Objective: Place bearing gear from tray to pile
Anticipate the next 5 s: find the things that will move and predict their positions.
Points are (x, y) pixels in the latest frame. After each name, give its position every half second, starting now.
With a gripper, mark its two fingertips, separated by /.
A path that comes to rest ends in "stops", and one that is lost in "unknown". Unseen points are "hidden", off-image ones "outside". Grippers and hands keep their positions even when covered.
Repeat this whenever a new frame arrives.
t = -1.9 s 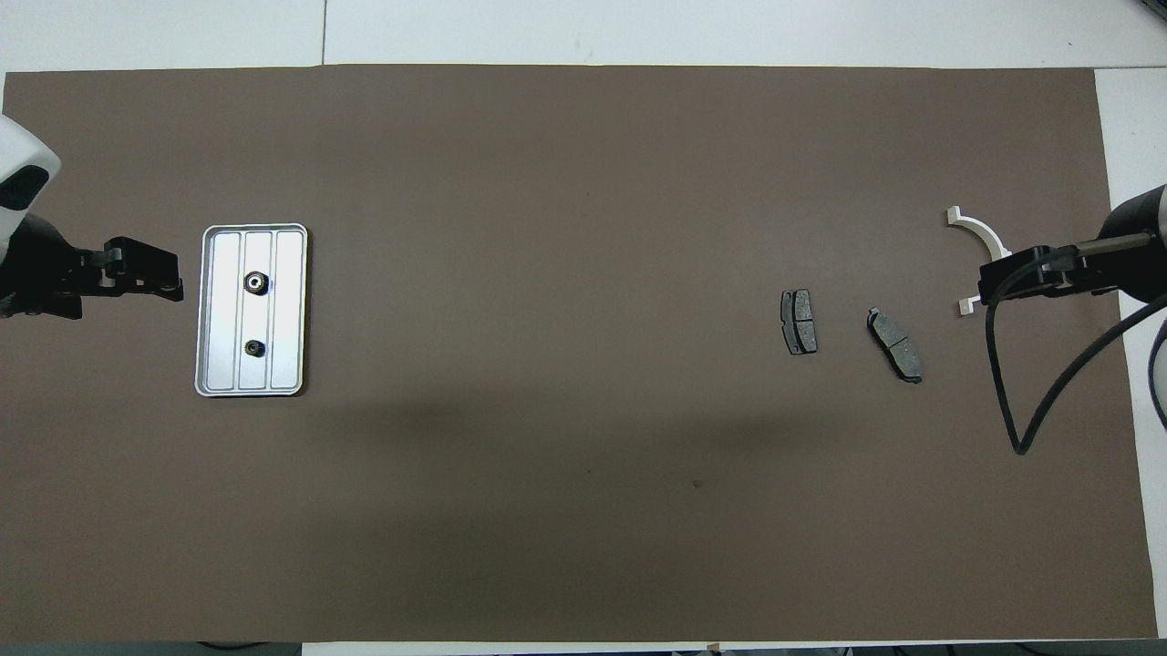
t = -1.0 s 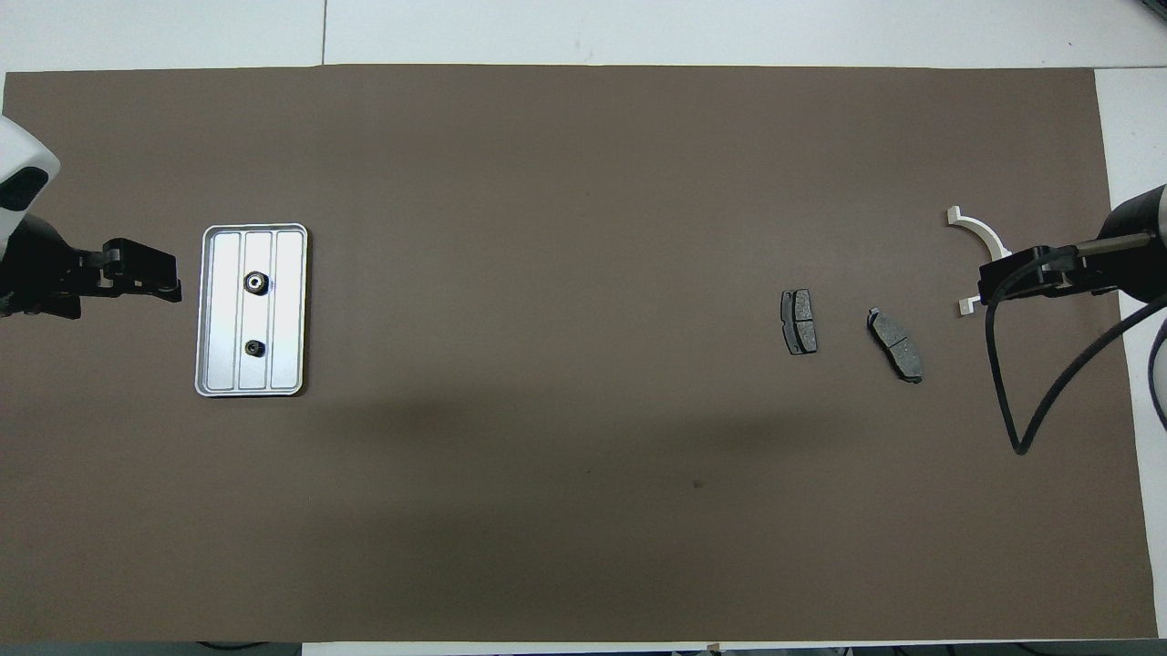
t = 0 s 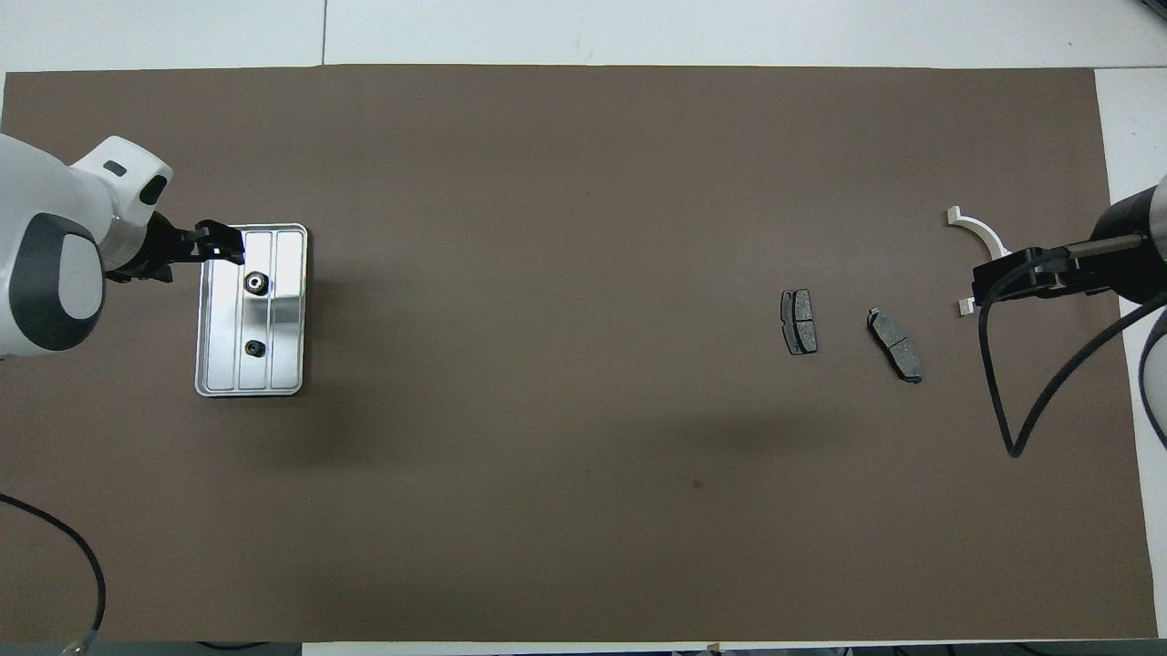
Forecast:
larger black bearing gear: (257, 282) (257, 282) (263, 278) (272, 270) (429, 250) hidden hidden (509, 319) (509, 319) hidden hidden
robot's left gripper: (233, 255)/(165, 272) (265, 274)/(212, 287) (270, 283)/(225, 293) (263, 285)/(240, 291) (427, 269)/(404, 280) (527, 313)/(506, 324) (520, 314)/(490, 331) (411, 319)/(345, 341) (246, 343)/(179, 354) (262, 343)/(222, 349) (265, 344)/(232, 349)
robot's right gripper: (1085, 282)/(982, 293) (1093, 283)/(987, 294) (1098, 283)/(991, 296) (1098, 283)/(990, 296) (1097, 283)/(990, 296) (1057, 280)/(957, 293) (972, 288)/(885, 298) (857, 302)/(776, 294) (710, 328)/(637, 312) (609, 330)/(548, 313) (565, 323)/(504, 304)

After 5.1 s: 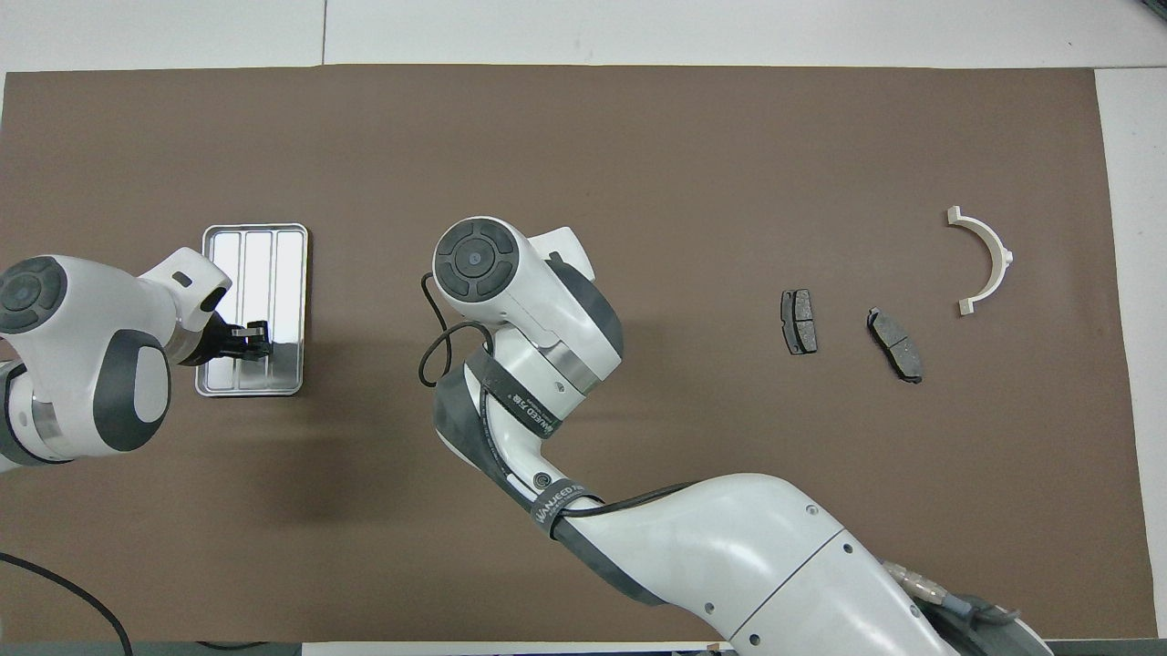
smaller black bearing gear: (255, 346) (254, 344) (225, 334) (241, 330) (316, 320) (489, 304) hidden hidden (540, 330) stops
robot's left gripper: (263, 344)/(235, 349) (253, 347)/(237, 350) (223, 334)/(205, 338) (242, 333)/(224, 337) (277, 322)/(259, 328) (455, 312)/(439, 321) (549, 323)/(535, 331) (544, 324)/(531, 332) (549, 314)/(503, 342) (294, 274)/(221, 307) (204, 297)/(124, 322)
robot's right gripper: (562, 320)/(502, 300) (544, 330)/(485, 313) (538, 328)/(489, 314) (526, 317)/(504, 311) (577, 297)/(554, 290) (827, 206)/(794, 209) (922, 175)/(895, 182) (893, 195)/(869, 201) (878, 200)/(856, 206) (891, 199)/(844, 211) (818, 226)/(743, 227)

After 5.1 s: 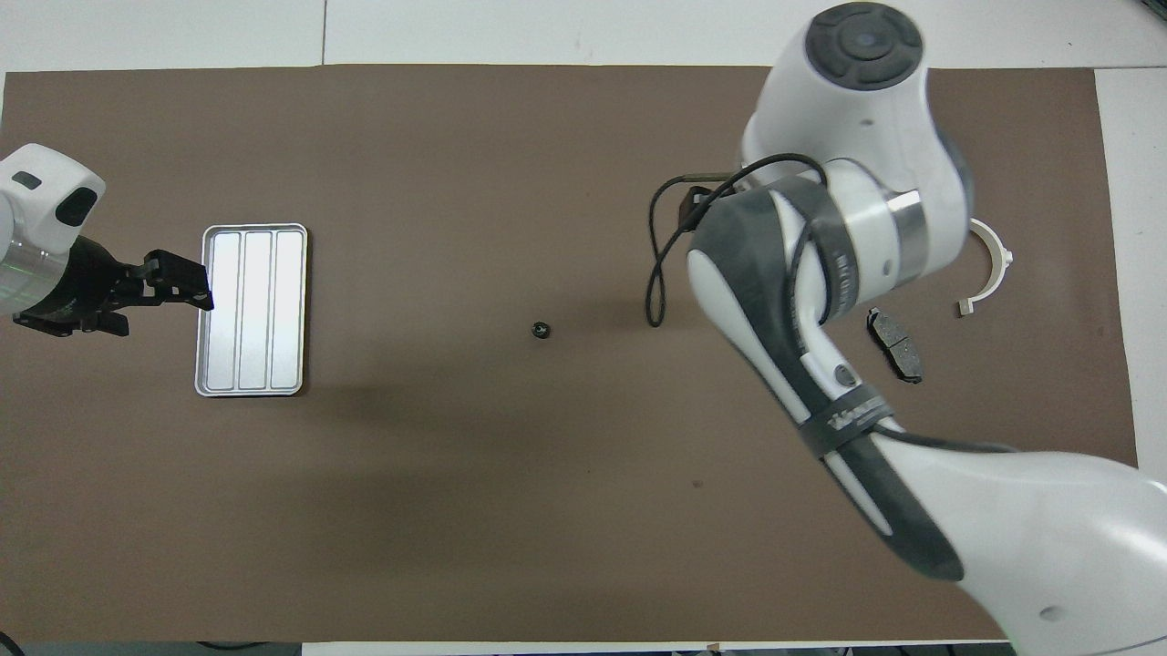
robot's left gripper: (202, 300)/(122, 325) (200, 341)/(117, 364) (195, 324)/(112, 347) (198, 321)/(114, 344) (142, 307)/(47, 332) stops
robot's right gripper: (769, 243)/(693, 238) (598, 326)/(529, 310) (561, 322)/(499, 305) (565, 328)/(506, 309) (560, 327)/(512, 312) (549, 320)/(536, 316) (558, 323)/(545, 319) (657, 253)/(642, 250) (783, 189)/(769, 190) (803, 197)/(789, 200) (818, 198)/(780, 206)

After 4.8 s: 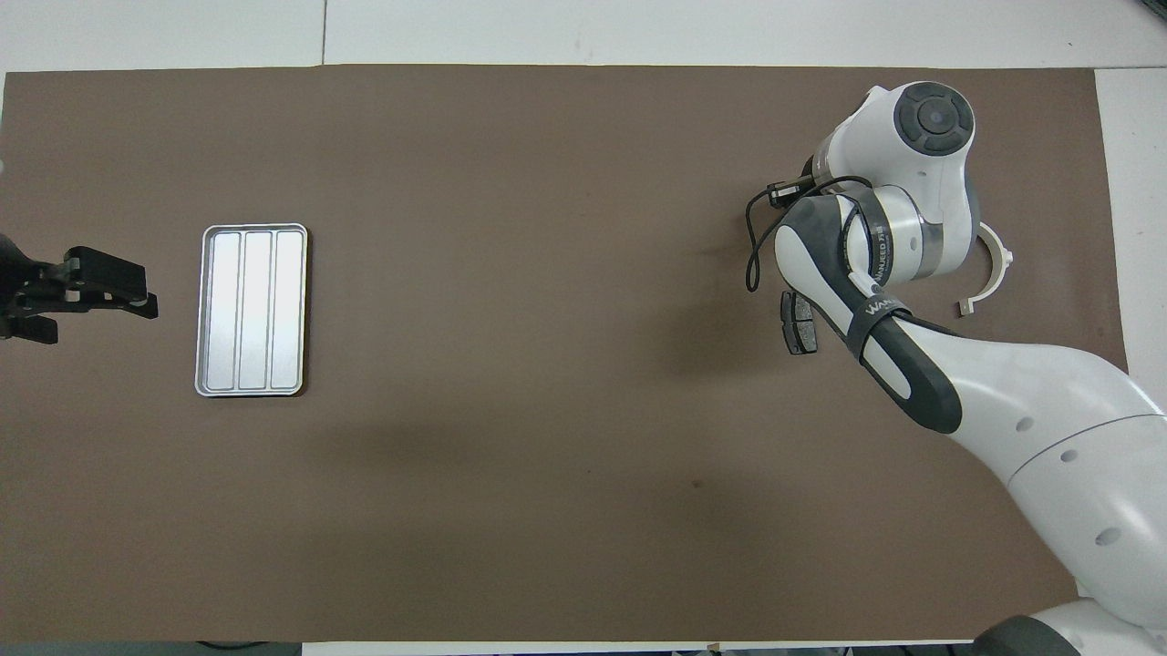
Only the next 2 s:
robot's right gripper: (805, 197)/(787, 201) (837, 195)/(777, 207) (875, 193)/(810, 204) (972, 194)/(889, 206) (1073, 295)/(970, 306)

